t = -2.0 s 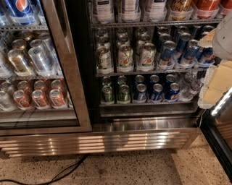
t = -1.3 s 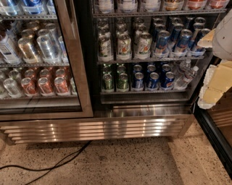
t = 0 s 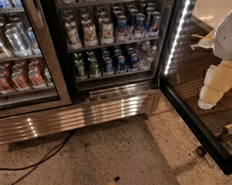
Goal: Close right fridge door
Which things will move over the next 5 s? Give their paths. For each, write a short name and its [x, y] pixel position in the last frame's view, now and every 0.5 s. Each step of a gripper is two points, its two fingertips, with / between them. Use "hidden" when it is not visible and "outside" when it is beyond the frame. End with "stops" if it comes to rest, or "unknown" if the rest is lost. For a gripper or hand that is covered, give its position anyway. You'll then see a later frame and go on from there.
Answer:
glass fridge door with steel frame: [201, 78] [186, 67] [157, 56] [117, 55] [100, 56] [99, 61] [100, 65] [101, 66] stops
robot gripper with yellow fingers: [204, 106]/[199, 44] [204, 106]/[199, 44] [204, 106]/[199, 44] [204, 106]/[199, 44] [204, 106]/[199, 44] [204, 106]/[199, 44] [204, 106]/[199, 44] [196, 99]/[192, 52] [174, 81]/[171, 76] stops

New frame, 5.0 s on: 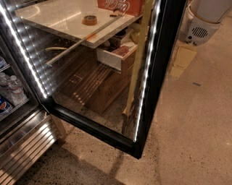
glass fridge door with steel frame: [101, 66] [101, 66] [101, 66] [101, 66] [102, 66] [101, 67] [101, 66] [101, 66] [102, 66] [141, 74] [174, 83]
robot gripper with yellow fingers: [173, 79]/[170, 76] [173, 79]/[170, 75] [172, 78]/[170, 74] [172, 76]/[170, 73] [173, 71]/[170, 68] [175, 59]/[172, 56] [179, 42]/[177, 39] [175, 45]/[172, 42] [162, 53]/[160, 50] [161, 54]/[159, 51] [161, 53]/[158, 51]

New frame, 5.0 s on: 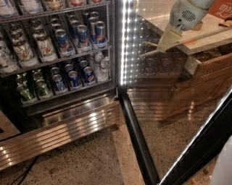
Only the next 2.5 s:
glass fridge door with steel frame: [174, 83] [134, 74] [134, 61] [135, 61] [136, 60] [137, 60]

